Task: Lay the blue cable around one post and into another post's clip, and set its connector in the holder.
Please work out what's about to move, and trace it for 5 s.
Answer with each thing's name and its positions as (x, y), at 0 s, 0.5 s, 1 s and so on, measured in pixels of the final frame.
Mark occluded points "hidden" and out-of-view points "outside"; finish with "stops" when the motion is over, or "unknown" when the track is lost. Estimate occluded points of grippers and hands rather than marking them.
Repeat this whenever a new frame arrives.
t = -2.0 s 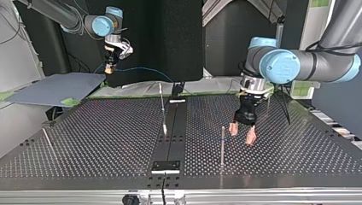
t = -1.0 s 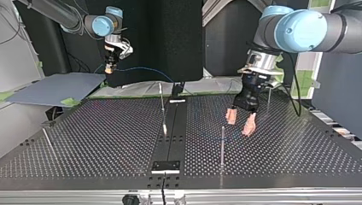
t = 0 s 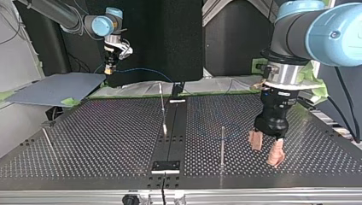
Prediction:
robot's left gripper: (266, 144) (273, 151) (264, 128) (258, 111) (259, 101) (267, 100) (270, 101) (275, 100) (262, 101) (245, 92) (222, 82)

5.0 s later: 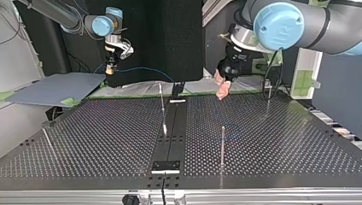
blue cable: (196, 105) (196, 105) (197, 105) (198, 105) (199, 105) (199, 104) (200, 104) (202, 104) stops
robot's left gripper: (222, 82) (211, 70) (203, 55) (199, 37) (198, 33) (190, 47) (186, 50) (181, 54) (179, 58) (179, 57) (171, 52)
robot's right gripper: (111, 70) (112, 69) (112, 69) (113, 69) (114, 69) (118, 68) (118, 71) (124, 70) (126, 71) (125, 73) (128, 72)

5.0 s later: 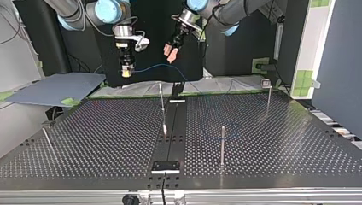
blue cable: (204, 103) (205, 103) (206, 102) (207, 101) (207, 100) (207, 100) (208, 100) (214, 100) (210, 99) (207, 99) (205, 100)
robot's left gripper: (171, 52) (174, 58) (175, 59) (181, 61) (183, 62) (184, 63) (184, 62) (182, 61) (176, 63) (173, 61) (172, 64)
robot's right gripper: (128, 72) (131, 71) (136, 69) (141, 66) (145, 65) (146, 64) (145, 65) (141, 65) (133, 64) (124, 65) (121, 73)

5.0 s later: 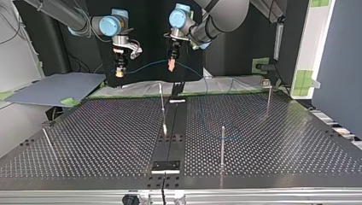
blue cable: (205, 100) (206, 100) (205, 102) (204, 104) (204, 104) (205, 104) (204, 105) (202, 105) (200, 105) (198, 106) (196, 107)
robot's left gripper: (172, 64) (178, 69) (174, 77) (174, 82) (174, 86) (177, 87) (178, 91) (177, 92) (177, 94) (177, 96) (177, 99)
robot's right gripper: (121, 73) (121, 77) (121, 78) (118, 82) (116, 83) (117, 82) (115, 83) (114, 85) (111, 85) (108, 86) (106, 90)

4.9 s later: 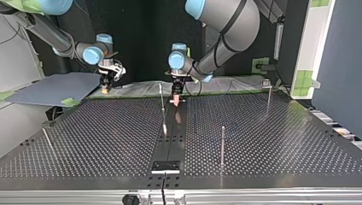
robot's left gripper: (177, 99) (178, 98) (175, 94) (173, 90) (175, 87) (175, 88) (173, 85) (172, 83) (174, 85) (172, 84) (171, 84)

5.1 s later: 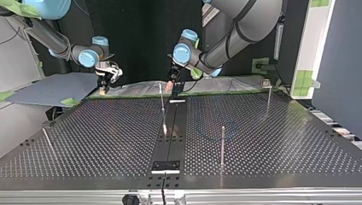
robot's left gripper: (171, 84) (170, 85) (167, 84) (164, 83) (159, 80) (160, 81) (160, 81) (167, 81) (172, 78) (176, 70) (184, 66)

